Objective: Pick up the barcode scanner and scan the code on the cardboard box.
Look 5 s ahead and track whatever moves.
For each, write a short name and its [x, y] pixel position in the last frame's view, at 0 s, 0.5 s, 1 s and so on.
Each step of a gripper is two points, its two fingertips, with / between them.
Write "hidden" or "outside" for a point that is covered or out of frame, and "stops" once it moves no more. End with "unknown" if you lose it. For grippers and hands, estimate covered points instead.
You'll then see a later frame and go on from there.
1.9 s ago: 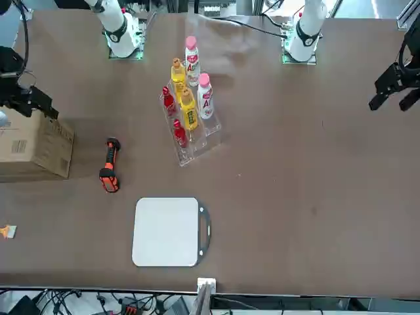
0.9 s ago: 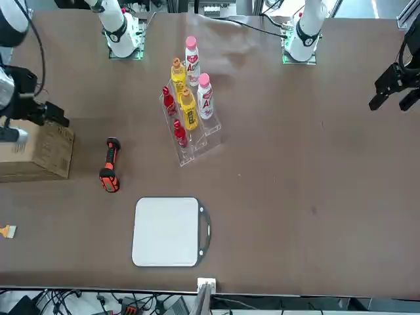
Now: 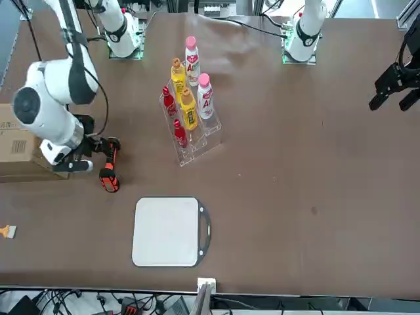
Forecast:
orange and black barcode scanner: [110, 166] [110, 166] [110, 166] [110, 166] [110, 166] [110, 166] [110, 166] [110, 166] [108, 165] [98, 158] [61, 125]
left gripper: [111, 154]/[91, 156] [115, 158]/[96, 159] [117, 161]/[98, 161] [118, 164]/[100, 164] [119, 166]/[102, 166] [120, 167]/[103, 166] [120, 167]/[104, 166] [119, 167]/[105, 166] [115, 166]/[105, 164] [106, 159]/[94, 157] [70, 127]/[56, 124]

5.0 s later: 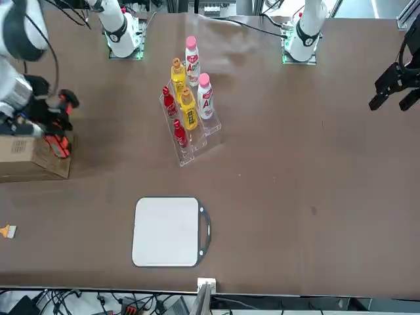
orange and black barcode scanner: [61, 125] [24, 102] [14, 105] [8, 109] [8, 113] [9, 114] [10, 115] [16, 116] [45, 122] [76, 140] [98, 153]
left gripper: [70, 127]/[56, 124] [35, 106]/[18, 103] [23, 109]/[7, 106] [16, 113]/[1, 110] [16, 117]/[0, 113] [17, 117]/[1, 114] [19, 119]/[2, 115] [26, 120]/[9, 116] [55, 127]/[39, 124] [84, 143]/[70, 141] [105, 155]/[93, 153]

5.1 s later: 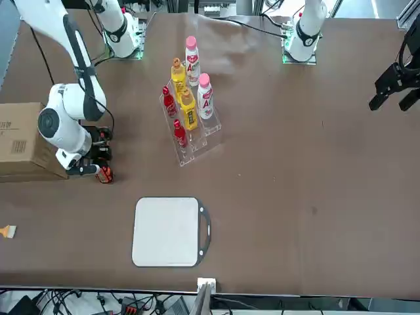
left gripper: [110, 157]/[99, 156] [112, 159]/[101, 158] [111, 161]/[96, 161] [89, 143]/[68, 143] [53, 104]/[27, 104] [42, 93]/[14, 93] [43, 94]/[16, 94] [45, 96]/[18, 96] [47, 100]/[20, 101] [43, 107]/[16, 107] [41, 107]/[14, 107]

